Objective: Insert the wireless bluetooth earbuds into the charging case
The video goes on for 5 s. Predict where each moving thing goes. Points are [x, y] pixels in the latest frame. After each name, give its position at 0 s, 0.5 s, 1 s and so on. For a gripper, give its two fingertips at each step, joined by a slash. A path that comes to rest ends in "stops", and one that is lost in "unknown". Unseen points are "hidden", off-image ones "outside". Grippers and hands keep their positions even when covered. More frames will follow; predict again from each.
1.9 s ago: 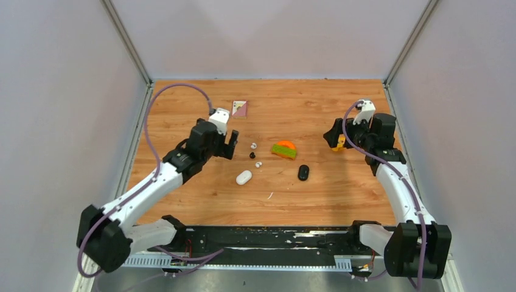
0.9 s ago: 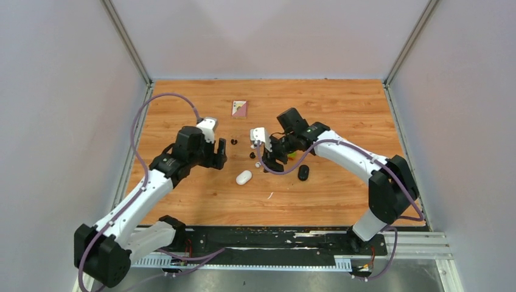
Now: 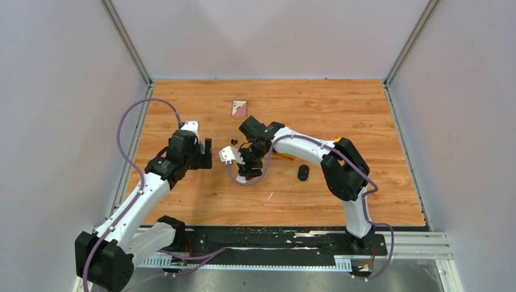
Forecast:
white charging case: [244, 177] [244, 178] [244, 178] [255, 166] [258, 162] [256, 161] [256, 161] [257, 168] [253, 172] stops
robot's left gripper: [186, 158]/[208, 158] [186, 159]/[209, 159] [190, 159]/[212, 159] [224, 155]/[238, 159] [250, 162]/[257, 168] [254, 161]/[260, 164] [258, 162]/[261, 163] [254, 168]/[256, 172] [248, 173]/[250, 179] [251, 172]/[252, 179] [251, 169]/[254, 180]
robot's right gripper: [247, 179]/[242, 167] [248, 183]/[242, 171] [249, 182]/[245, 174] [260, 170]/[259, 159] [265, 168]/[265, 158] [262, 168]/[261, 157] [261, 168]/[261, 157] [269, 173]/[266, 157] [268, 181]/[265, 170] [257, 179]/[255, 171] [256, 176]/[255, 171]

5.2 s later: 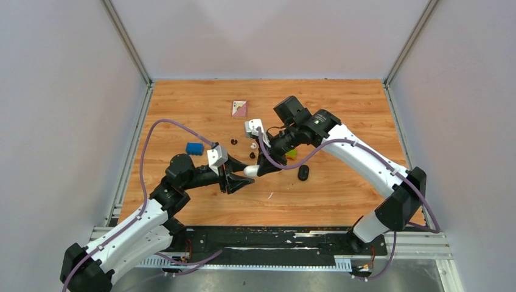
white charging case: [252, 171] [252, 170] [253, 170] [254, 169] [254, 164] [252, 149] [239, 154] [234, 160] stops
robot's left gripper: [251, 168]/[254, 180] [253, 169]/[255, 178] [254, 172]/[255, 177] [253, 172]/[254, 178] [251, 168]/[252, 174] [251, 153]/[253, 158] [235, 160]/[238, 165] [233, 165]/[236, 170] stops
robot's right gripper: [258, 174]/[256, 169] [258, 173]/[257, 168] [258, 176]/[256, 167] [254, 165]/[253, 157] [261, 148]/[260, 140] [280, 142]/[281, 137] [268, 155]/[268, 151] [261, 160]/[261, 156] [259, 161]/[258, 157] stops

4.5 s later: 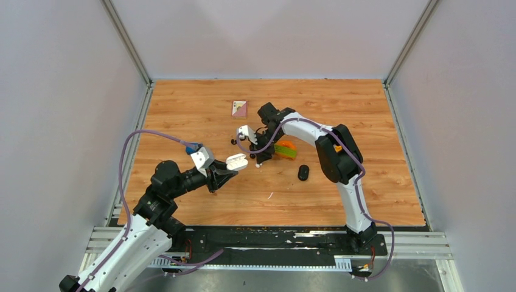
white earbud: [259, 165] [258, 167] [258, 168] [256, 170] [256, 170] [255, 171] [253, 173] [256, 174] [270, 180] [279, 191] [279, 191]
robot's right gripper: [258, 163]/[258, 159] [259, 164]/[258, 160] [259, 167]/[258, 164] [259, 171]/[258, 167] [257, 168]/[256, 165] [259, 173]/[258, 167] [256, 176]/[255, 171] [256, 173]/[256, 171] [273, 185]/[273, 183] [274, 174]/[275, 171] [275, 183]/[276, 181]

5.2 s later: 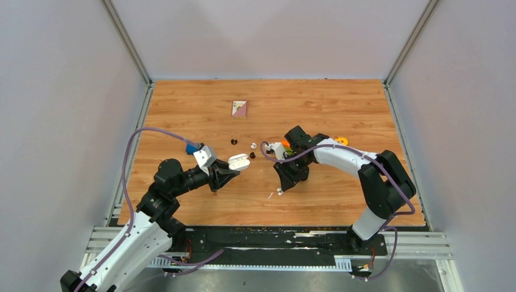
white charging case: [239, 162] [239, 162] [239, 162] [239, 162] [241, 164] [245, 167] stops
white earbud: [279, 191] [279, 191] [277, 191] [279, 190] [280, 178] [270, 158] [258, 164] [252, 169] stops
robot's right gripper: [283, 189]/[284, 187] [281, 189]/[283, 188] [275, 189]/[277, 187] [278, 189]/[278, 189] [278, 174]/[278, 174] [269, 156]/[269, 155] [259, 166]/[259, 165] [251, 171]/[250, 170] [250, 168]/[250, 168] [249, 170]/[249, 169] [248, 161]/[247, 158]

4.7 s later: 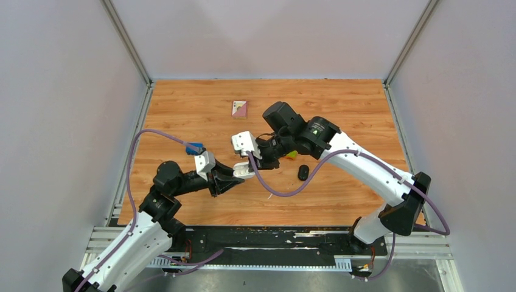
robot's right gripper: [250, 170]/[249, 168] [260, 143]/[260, 140] [287, 140]/[288, 138] [265, 141]/[267, 137] [254, 147]/[257, 141] [252, 148]/[254, 144] [263, 151]/[265, 148] [269, 159]/[271, 156] [257, 153]/[262, 152] [253, 147]/[259, 146] [252, 146]/[257, 145]

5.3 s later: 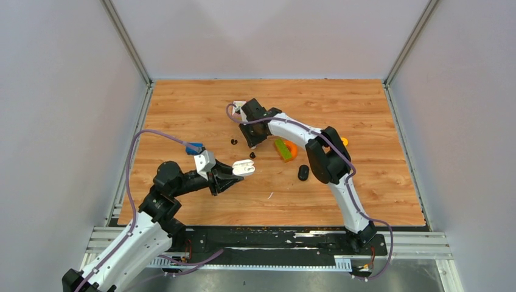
white earbud: [254, 147] [260, 152] [260, 152] [259, 153] [259, 153] [260, 153] [260, 154] [261, 154] [262, 156] stops
robot's right gripper: [252, 145]/[256, 143] [270, 151]/[272, 149] [268, 152]/[269, 148] [262, 152]/[260, 146] [259, 151]/[257, 147] [258, 149]/[257, 145] [259, 150]/[258, 146] [263, 153]/[261, 149] [266, 158]/[264, 155] [264, 159]/[262, 155] [261, 159]/[260, 155]

